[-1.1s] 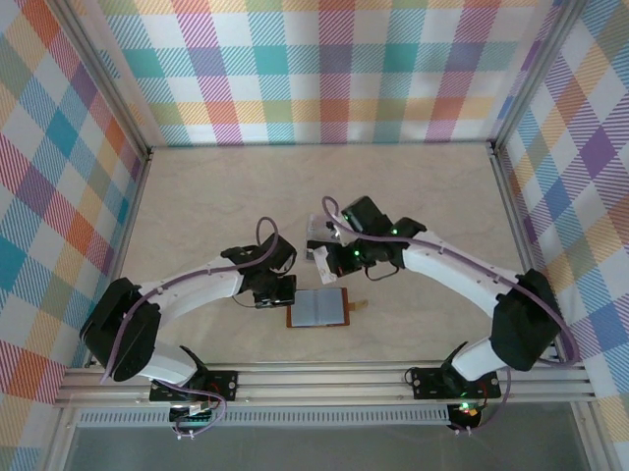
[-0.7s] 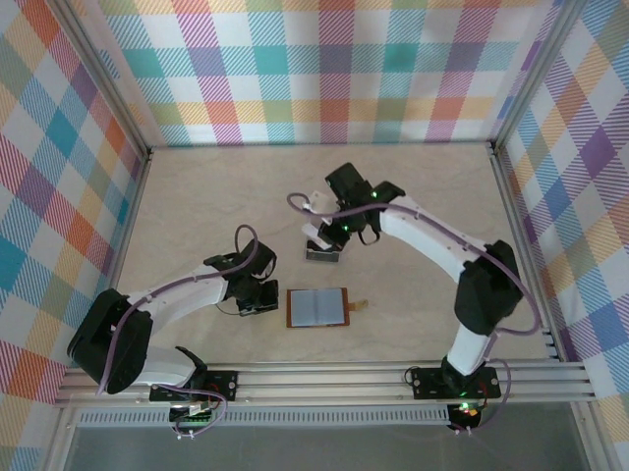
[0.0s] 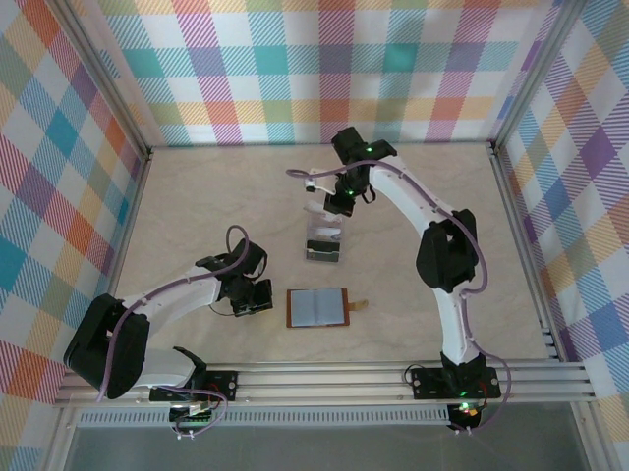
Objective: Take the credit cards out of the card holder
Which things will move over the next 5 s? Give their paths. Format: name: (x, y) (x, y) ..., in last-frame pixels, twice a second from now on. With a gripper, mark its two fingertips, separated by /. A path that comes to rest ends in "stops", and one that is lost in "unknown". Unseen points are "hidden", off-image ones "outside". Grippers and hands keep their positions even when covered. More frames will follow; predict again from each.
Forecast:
robot's left gripper: (267, 307)/(267, 307) (266, 308)/(267, 308) (270, 307)/(271, 307) (288, 305)/(288, 305) (290, 311)/(290, 311) (290, 311)/(290, 311) (274, 285)/(279, 284) (213, 258)/(247, 251) (179, 239)/(212, 228) (175, 245)/(203, 231) (185, 239)/(214, 229)
robot's right gripper: (328, 209)/(328, 209) (333, 220)/(333, 220) (330, 204)/(334, 193) (320, 236)/(324, 235) (297, 296)/(301, 296) (305, 307)/(310, 308) (314, 277)/(323, 276) (384, 253)/(413, 252) (410, 239)/(444, 237) (420, 228)/(453, 229) (413, 226)/(446, 225)

